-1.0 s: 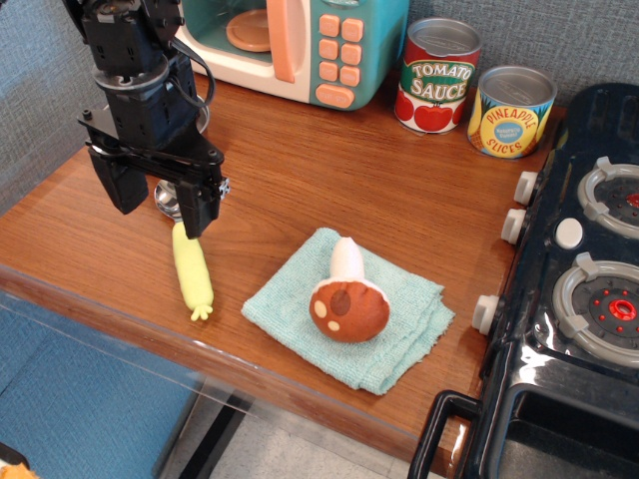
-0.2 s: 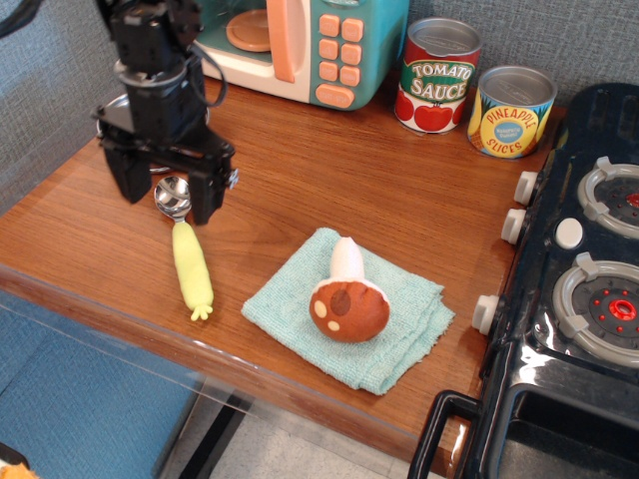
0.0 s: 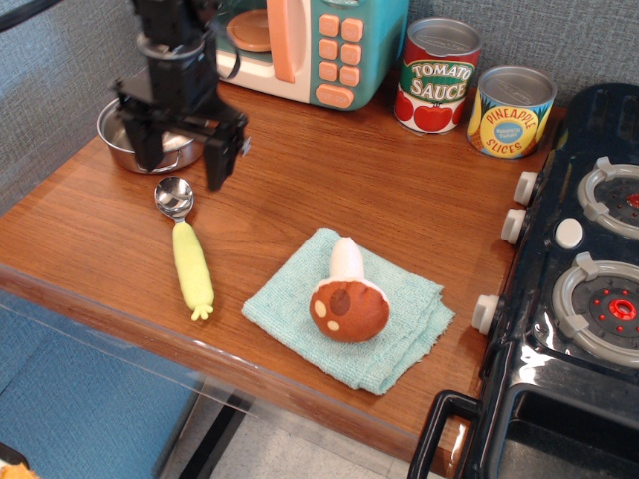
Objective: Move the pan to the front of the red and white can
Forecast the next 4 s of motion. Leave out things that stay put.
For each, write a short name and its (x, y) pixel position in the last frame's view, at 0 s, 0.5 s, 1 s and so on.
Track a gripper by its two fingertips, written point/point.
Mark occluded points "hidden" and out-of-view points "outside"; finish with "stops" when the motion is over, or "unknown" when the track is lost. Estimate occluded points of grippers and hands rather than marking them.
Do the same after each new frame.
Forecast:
small silver pan: (154, 129) (154, 129) (154, 129) (141, 127) (124, 123) (208, 115) (316, 161) (320, 168) (324, 175)
black robot gripper: (149, 168)/(216, 188) (167, 122)/(229, 137) (171, 131)/(221, 141) (174, 133)/(200, 139) (171, 124)/(181, 129) (251, 120)/(261, 125) (361, 178)/(372, 183) (363, 190)/(374, 195) (364, 202)/(376, 207)

